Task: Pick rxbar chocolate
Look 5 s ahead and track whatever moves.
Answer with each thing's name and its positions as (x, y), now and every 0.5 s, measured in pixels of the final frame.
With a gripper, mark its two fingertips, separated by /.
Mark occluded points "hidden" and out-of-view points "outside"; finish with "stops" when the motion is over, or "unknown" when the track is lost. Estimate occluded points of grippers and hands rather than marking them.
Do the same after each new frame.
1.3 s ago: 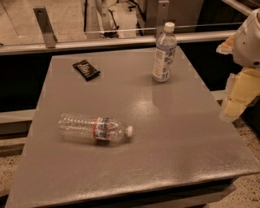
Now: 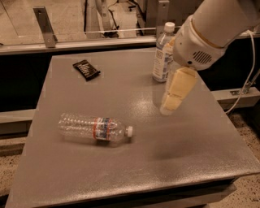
robot gripper with yellow fingers: (165, 112)/(164, 49) (153, 110)/(152, 48) (141, 108)/(141, 48) (121, 102)/(128, 48) (96, 93)/(110, 49) (83, 89)/(99, 53) (78, 88)/(93, 56) (76, 87)/(91, 59) (76, 84)/(91, 62) (77, 81)/(87, 67) (78, 79)/(84, 70)

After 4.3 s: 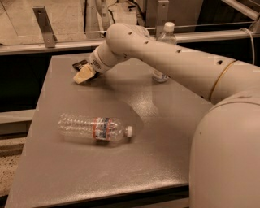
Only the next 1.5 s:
black chocolate bar packet: (86, 70) (84, 72) (82, 72) (80, 71)
robot gripper with yellow fingers: (76, 81)/(88, 65) (78, 79)/(85, 69) (78, 78)/(84, 70) (78, 77)/(83, 69)

